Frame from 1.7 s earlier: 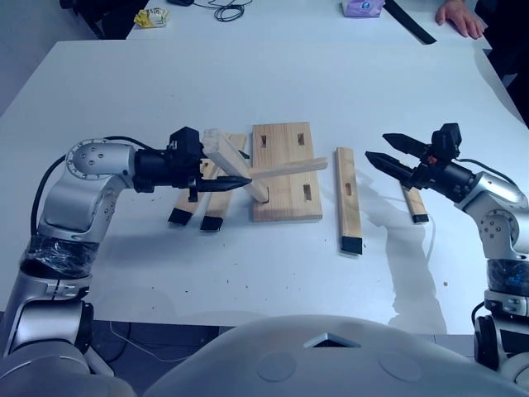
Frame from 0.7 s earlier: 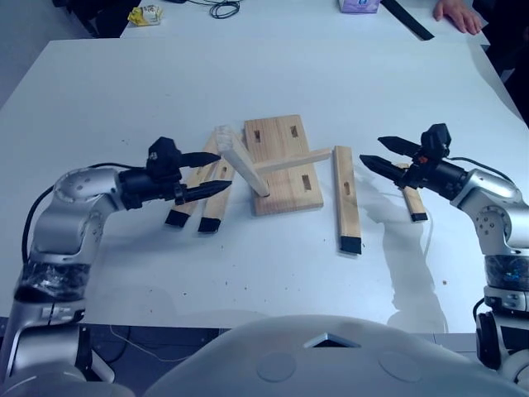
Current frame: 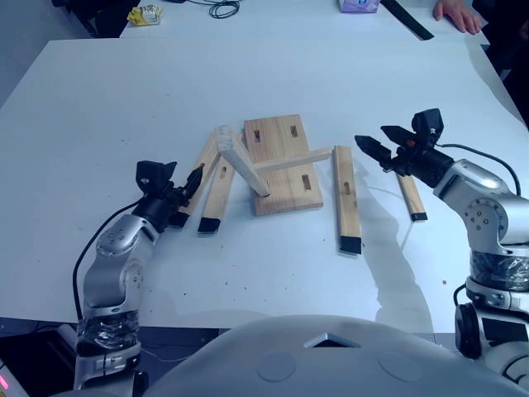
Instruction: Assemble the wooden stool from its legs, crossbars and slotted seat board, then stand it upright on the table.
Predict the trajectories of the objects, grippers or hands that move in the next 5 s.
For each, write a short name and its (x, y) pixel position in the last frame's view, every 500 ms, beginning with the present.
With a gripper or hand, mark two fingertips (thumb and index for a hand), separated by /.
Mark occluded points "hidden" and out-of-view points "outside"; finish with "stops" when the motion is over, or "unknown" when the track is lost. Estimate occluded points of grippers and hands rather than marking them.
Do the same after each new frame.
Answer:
wooden stool leg: (195, 179) (192, 175) (192, 172) (193, 170) (188, 163) (182, 149) (195, 113) (211, 71) (239, 61) (264, 69) (269, 72)
left gripper: (204, 164)/(181, 168) (204, 174)/(179, 174) (204, 181)/(180, 177) (202, 180)/(180, 175) (197, 170)/(177, 167) (191, 155)/(170, 155) (204, 115)/(183, 112) (222, 69)/(200, 61) (245, 72)/(227, 53) (263, 98)/(248, 67) (264, 106)/(250, 72)
right gripper: (355, 136)/(380, 127) (351, 134)/(377, 125) (346, 131)/(371, 124) (342, 131)/(367, 126) (346, 131)/(372, 127) (352, 121)/(379, 118) (341, 82)/(360, 76) (326, 35)/(334, 25) (306, 17)/(317, 4) (294, 17)/(300, 3) (294, 16)/(285, 3)

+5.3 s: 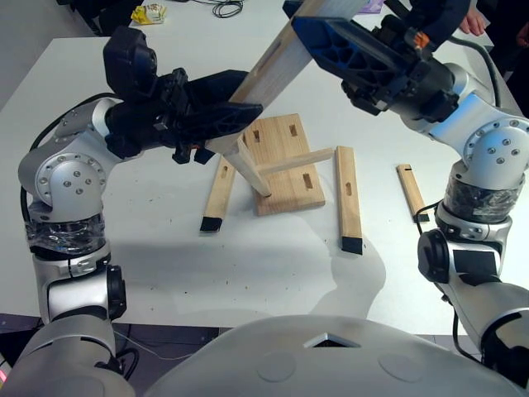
slotted wooden seat board: (283, 165) (283, 165) (283, 165) (283, 165) (283, 165) (283, 165) (278, 167) (278, 167) (278, 167) (275, 166) (265, 175)
wooden stool leg: (246, 165) (246, 165) (247, 165) (246, 165) (246, 165) (246, 165) (234, 165) (234, 165) (234, 165) (226, 163) (200, 165)
wooden crossbar: (294, 161) (294, 161) (296, 160) (295, 160) (294, 160) (293, 160) (283, 164) (283, 164) (283, 164) (277, 163) (250, 175)
wooden stool leg: (269, 73) (274, 69) (293, 47) (329, 58) (364, 69) (360, 108) (341, 145) (358, 133) (350, 139) (336, 153) (333, 184)
left gripper: (264, 108)/(250, 73) (263, 110)/(250, 74) (258, 100)/(254, 66) (234, 118)/(220, 93) (211, 136)/(186, 120) (231, 166)/(201, 152) (228, 174)/(200, 157) (217, 170)/(188, 157) (213, 160)/(185, 146) (210, 154)/(185, 136) (207, 165)/(179, 150)
right gripper: (292, 19)/(283, 4) (291, 24)/(283, 7) (319, 0)/(328, 0) (337, 31)/(344, 22) (356, 63)/(360, 43) (345, 115)/(345, 91) (326, 154)/(324, 130) (344, 139)/(345, 117) (339, 141)/(341, 117) (325, 160)/(327, 135) (327, 192)/(329, 167)
human hand on the right: (518, 40)/(523, 46) (520, 40)/(525, 46) outside outside outside outside outside outside outside outside (512, 50)/(522, 58)

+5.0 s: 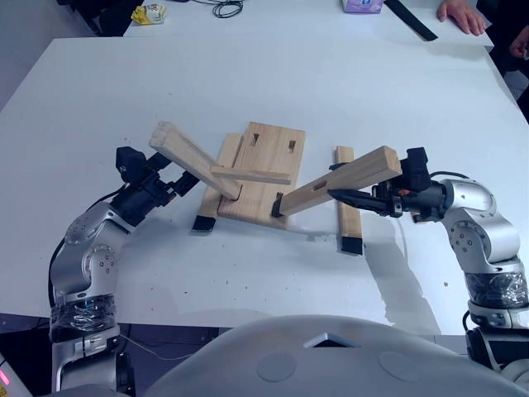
slotted wooden seat board: (265, 175) (265, 175) (265, 176) (265, 176) (265, 176) (265, 175) (280, 173) (282, 176) (281, 179) (278, 181) (274, 182)
wooden stool leg: (200, 165) (201, 165) (204, 165) (205, 166) (203, 166) (203, 167) (227, 169) (232, 173) (232, 179) (229, 185) (228, 190)
wooden crossbar: (250, 175) (252, 176) (255, 177) (257, 177) (254, 177) (255, 175) (279, 172) (284, 176) (285, 180) (283, 183) (281, 185)
wooden stool leg: (333, 184) (339, 165) (332, 165) (327, 165) (323, 169) (323, 171) (340, 168) (345, 167) (345, 169) (339, 169) (333, 168)
left gripper: (207, 165)/(179, 150) (207, 167)/(179, 149) (206, 167)/(175, 149) (205, 167)/(171, 150) (200, 167)/(167, 153) (200, 170)/(166, 157) (204, 165)/(169, 157) (205, 165)/(170, 156) (209, 160)/(174, 146) (222, 143)/(184, 129) (226, 129)/(186, 118)
right gripper: (327, 192)/(329, 167) (330, 173)/(333, 149) (322, 173)/(325, 149) (316, 174)/(318, 150) (312, 178)/(315, 154) (311, 183)/(313, 158) (328, 182)/(328, 156) (333, 180)/(332, 155) (335, 181)/(331, 156) (329, 182)/(324, 157) (324, 183)/(318, 158)
human hand on the left: (441, 21)/(467, 33) (441, 21)/(467, 33) (441, 21)/(467, 33) (440, 21)/(466, 33) (438, 21)/(464, 34) (432, 23)/(464, 33) stops
human hand on the right: (512, 50)/(522, 58) outside outside (504, 37)/(512, 44) (448, 27)/(456, 32) (431, 19)/(433, 27) (430, 20)/(434, 27) (428, 19)/(433, 26) (425, 19)/(431, 26) stops

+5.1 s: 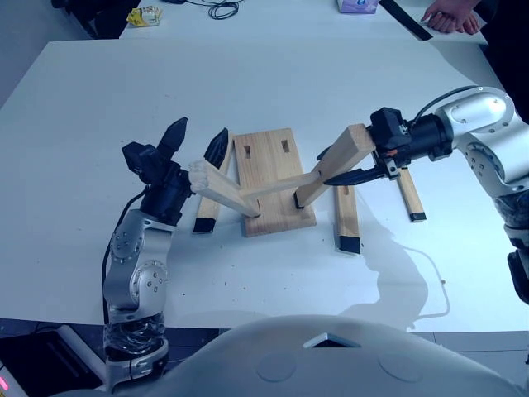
slotted wooden seat board: (274, 182) (270, 182) (256, 182) (264, 176) (267, 175) (276, 169) (282, 164) (281, 163) (280, 163) (282, 158) (283, 154)
wooden stool leg: (227, 190) (223, 193) (203, 190) (207, 172) (210, 168) (223, 161) (233, 155) (233, 152) (233, 149) (235, 144) (237, 140)
wooden crossbar: (280, 185) (277, 186) (255, 188) (259, 179) (260, 175) (272, 168) (281, 162) (280, 160) (279, 158) (281, 154) (283, 150)
wooden stool leg: (332, 168) (329, 168) (308, 172) (309, 173) (309, 171) (319, 163) (326, 157) (326, 155) (324, 153) (326, 150) (328, 146)
left gripper: (226, 127)/(186, 117) (223, 122)/(183, 116) (211, 100)/(168, 102) (160, 117)/(113, 127) (174, 142)/(125, 147) (186, 138)/(138, 142) (199, 128)/(152, 130) (217, 99)/(170, 100) (211, 98)/(169, 103) (184, 72)/(143, 85) (156, 47)/(117, 66)
right gripper: (323, 183)/(317, 158) (319, 183)/(312, 158) (298, 187)/(293, 161) (297, 186)/(298, 160) (297, 184)/(300, 158) (307, 176)/(309, 151) (315, 169)/(317, 145) (314, 167)/(316, 143) (314, 167)/(316, 144) (321, 182)/(324, 155) (328, 196)/(333, 166)

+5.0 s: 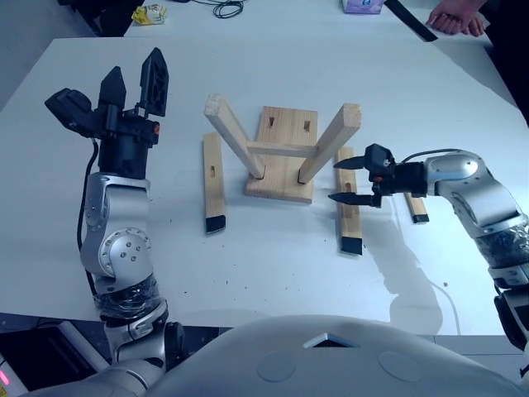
slotted wooden seat board: (283, 154) (283, 154) (283, 154) (283, 154) (286, 154) (288, 154) (287, 153) (286, 153) (281, 158) (273, 161) (270, 160)
wooden stool leg: (237, 140) (237, 140) (237, 140) (237, 140) (239, 139) (240, 138) (239, 138) (239, 137) (222, 133) (202, 125) (200, 122)
wooden crossbar: (283, 150) (283, 150) (283, 150) (283, 150) (284, 149) (285, 148) (285, 148) (284, 147) (264, 150) (237, 149) (232, 145)
wooden stool leg: (328, 146) (328, 146) (328, 146) (328, 146) (330, 146) (331, 145) (331, 144) (331, 143) (305, 155) (271, 165) (265, 163)
wooden stool leg: (214, 182) (214, 182) (214, 182) (214, 182) (216, 181) (216, 181) (215, 181) (214, 181) (211, 181) (204, 181) (201, 181)
left gripper: (156, 47)/(117, 66) (163, 45)/(122, 51) (200, 20)/(174, 21) (203, 17)/(197, 17) (233, 22)/(227, 23) (241, 52)/(235, 52) (253, 102)/(249, 101) (265, 151)/(262, 149) (258, 172)/(256, 170) (243, 167)/(241, 165) (252, 169)/(250, 166)
right gripper: (328, 196)/(333, 166) (390, 28)/(402, 17) (336, 2)/(374, 0) (314, 8)/(326, 2) (303, 54)/(306, 50) (308, 75)/(311, 70) (316, 110)/(319, 105) (325, 145)/(327, 140) (309, 175)/(310, 170) (305, 161)/(307, 158) (313, 136)/(314, 133)
human hand on the left: (433, 23)/(466, 34) outside (441, 18)/(455, 22) (442, 21)/(467, 33) (441, 24)/(466, 37) (440, 23)/(466, 36) (440, 21)/(465, 35) stops
human hand on the right: (428, 22)/(433, 27) outside (493, 28)/(502, 32) outside outside outside outside outside outside outside outside

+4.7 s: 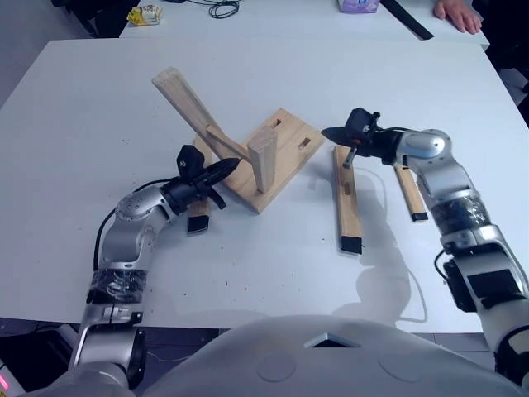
slotted wooden seat board: (270, 160) (270, 160) (277, 164) (287, 172) (295, 178) (296, 177) (281, 169) (287, 177) (298, 185) (292, 185) (284, 184)
wooden stool leg: (199, 122) (201, 122) (210, 107) (232, 105) (250, 104) (252, 103) (266, 85) (313, 91) (338, 102) (333, 102) (326, 102)
wooden crossbar: (231, 145) (233, 146) (228, 135) (240, 136) (250, 136) (251, 135) (246, 109) (277, 104) (299, 109) (294, 109) (287, 108)
wooden stool leg: (264, 162) (265, 163) (246, 165) (241, 165) (238, 165) (238, 162) (220, 124) (239, 101) (260, 102) (254, 101) (248, 100)
wooden stool leg: (201, 181) (202, 181) (203, 180) (201, 180) (200, 180) (201, 180) (195, 178) stops
wooden stool leg: (348, 198) (348, 198) (349, 200) (358, 207) (365, 212) (366, 212) (366, 212) (367, 215) stops
left gripper: (241, 160)/(238, 158) (260, 175)/(258, 172) (246, 182)/(243, 179) (235, 174)/(232, 169) (232, 176)/(228, 172) (257, 209)/(255, 206) (248, 184)/(246, 182) (253, 178)/(251, 176) (254, 189)/(252, 186) (251, 193)/(249, 190) (249, 194)/(247, 191)
right gripper: (321, 132)/(322, 130) (308, 138)/(308, 135) (315, 159)/(315, 156) (326, 141)/(327, 138) (336, 130)/(337, 127) (339, 144)/(340, 141) (333, 166)/(334, 163) (317, 185)/(318, 183) (328, 185)/(330, 182) (327, 185)/(329, 182) (316, 187)/(318, 185)
human hand on the left: (437, 17)/(462, 31) (438, 18)/(463, 31) (441, 19)/(465, 33) (443, 17)/(465, 32) (445, 15)/(465, 31) outside outside outside outside outside (457, 38)/(483, 50)

